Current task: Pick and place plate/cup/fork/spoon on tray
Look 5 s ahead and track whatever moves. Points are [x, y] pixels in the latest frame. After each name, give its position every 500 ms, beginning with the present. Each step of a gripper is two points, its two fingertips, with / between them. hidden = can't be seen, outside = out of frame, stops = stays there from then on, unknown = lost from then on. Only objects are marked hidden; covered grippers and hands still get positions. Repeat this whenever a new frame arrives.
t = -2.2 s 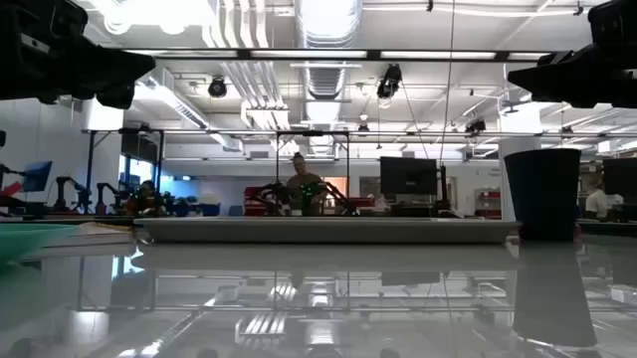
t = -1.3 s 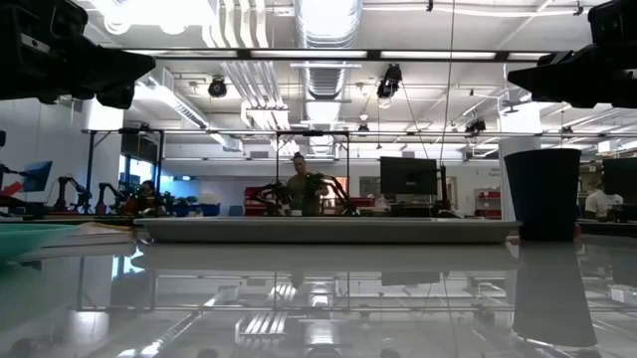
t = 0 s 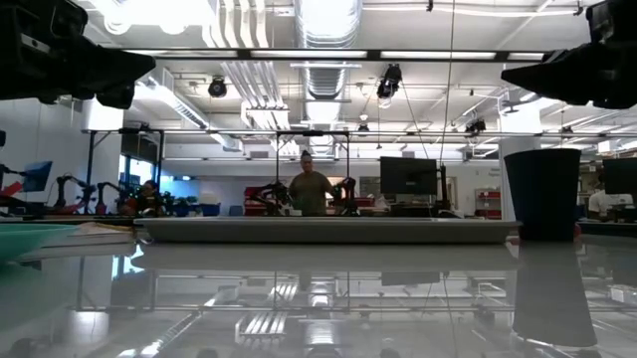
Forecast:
robot's left gripper: [154, 75]/[154, 75] outside outside [180, 18]/[180, 18] [222, 44]/[222, 44] [102, 107]/[102, 107] [46, 113]/[46, 113] [76, 124]/[76, 124] [94, 183]/[46, 171] [80, 224]/[13, 216] [48, 244]/[2, 241]
robot's right gripper: [505, 88]/[505, 88] [517, 30]/[517, 30] [515, 22]/[515, 23] [515, 1]/[515, 1] outside [508, 17]/[508, 17] [507, 22]/[507, 22] [497, 38]/[497, 38] stops

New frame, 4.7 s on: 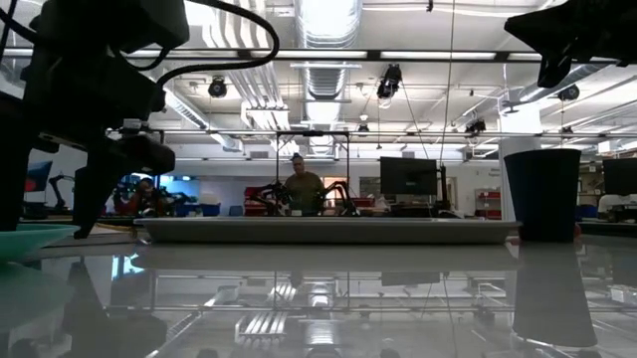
green plate: [12, 242] [8, 235] [26, 195] [129, 150] [201, 164] [272, 178] [292, 194] [276, 206] [278, 222] stops
robot's left gripper: [73, 233]/[6, 227] [18, 241]/outside [35, 180]/[33, 179] [207, 64]/[207, 64] [247, 102]/[247, 101] [251, 135]/[251, 135] [253, 164]/[253, 164] [231, 181]/[233, 182] [248, 170]/[252, 169] [266, 198]/[267, 198] [270, 174]/[270, 174]
robot's right gripper: [497, 38]/[497, 38] [497, 38]/[497, 38] [497, 38]/[497, 38] [497, 32]/[497, 32] [497, 28]/[497, 28] [497, 29]/[497, 29] [497, 29]/[497, 29] [497, 29]/[497, 29] [497, 29]/[497, 29] [496, 45]/[496, 45] [484, 31]/[484, 31]

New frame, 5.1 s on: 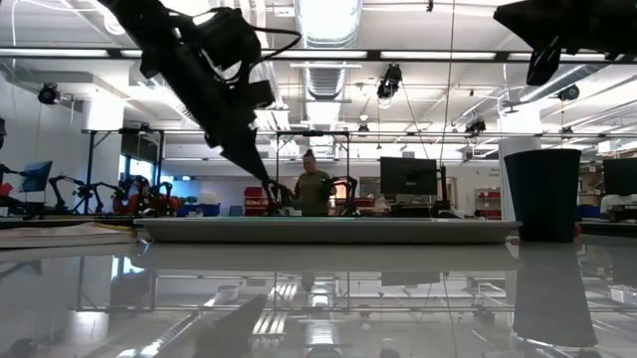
robot's left gripper: [264, 179]/[264, 179] [267, 206]/[267, 206] [258, 223]/[258, 223] [274, 176]/[274, 176] [291, 85]/[291, 85] [286, 72]/[286, 72] [278, 86]/[278, 86] [266, 80]/[266, 80] [257, 75]/[257, 75] stops
robot's right gripper: [482, 28]/[482, 28] [473, 35]/[473, 35] [473, 34]/[473, 34] [470, 47]/[470, 47] [456, 65]/[456, 65] [495, 67]/[495, 67] [542, 86]/[542, 86] [526, 111]/[526, 111] [516, 148]/[516, 148] [510, 147]/[522, 148] [505, 156]/[515, 158]

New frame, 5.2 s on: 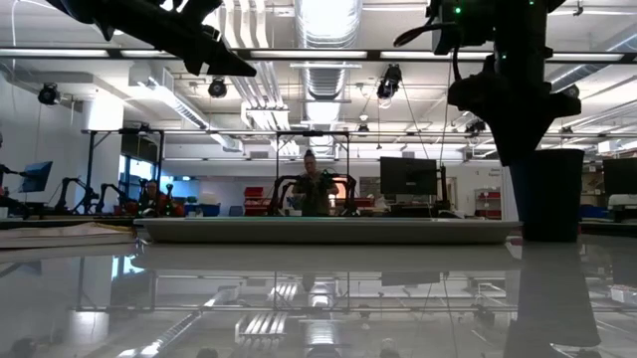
dark blue cup: [547, 194] [527, 185] [483, 149] [428, 160] [410, 179] [400, 191] [398, 195] stops
robot's right gripper: [512, 163]/[520, 164] [516, 154]/[516, 154] [471, 109]/[471, 109] [416, 138]/[416, 138] [405, 167]/[405, 167] [393, 170]/[393, 170] [390, 177]/[390, 177] [383, 174]/[388, 173] [382, 125]/[389, 128] [440, 138]/[449, 141] [517, 193]/[528, 193]

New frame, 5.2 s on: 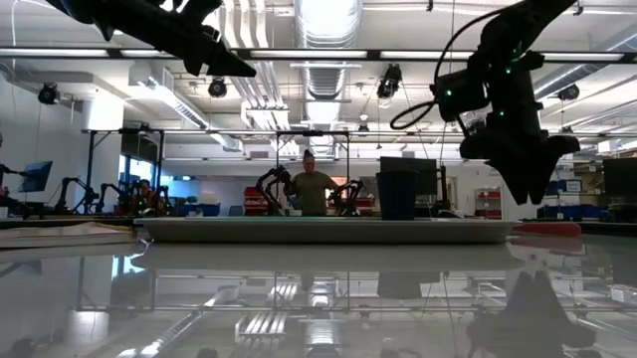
red-handled utensil: [538, 230] [538, 230] [538, 230] [537, 230] [530, 218] [508, 173] [451, 179] [433, 205] [429, 219] [426, 225] [426, 225]
robot's right gripper: [526, 202]/[537, 201] [537, 216]/[548, 213] [551, 227]/[560, 224] [551, 229]/[553, 228] [546, 215]/[547, 215] [535, 169]/[536, 169] [470, 176]/[470, 176] [459, 207]/[460, 207] [462, 233]/[464, 230] [441, 228]/[450, 223] [395, 160]/[400, 161]

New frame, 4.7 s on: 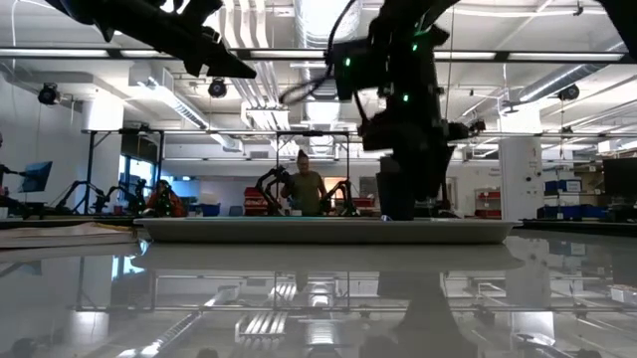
robot's left gripper: [253, 74]/[253, 74] [251, 87]/[251, 87] [257, 71]/[257, 71] [291, 73]/[291, 73] [341, 97]/[341, 97] [367, 138]/[367, 138] [381, 167]/[381, 167] [400, 194]/[400, 194] [395, 197]/[395, 197] [385, 208]/[385, 208] [376, 216]/[376, 216]
robot's right gripper: [427, 200]/[436, 196] [402, 159]/[405, 160] [407, 168]/[407, 168] [415, 180]/[415, 180] [425, 175]/[425, 175] [428, 139]/[428, 139] stops

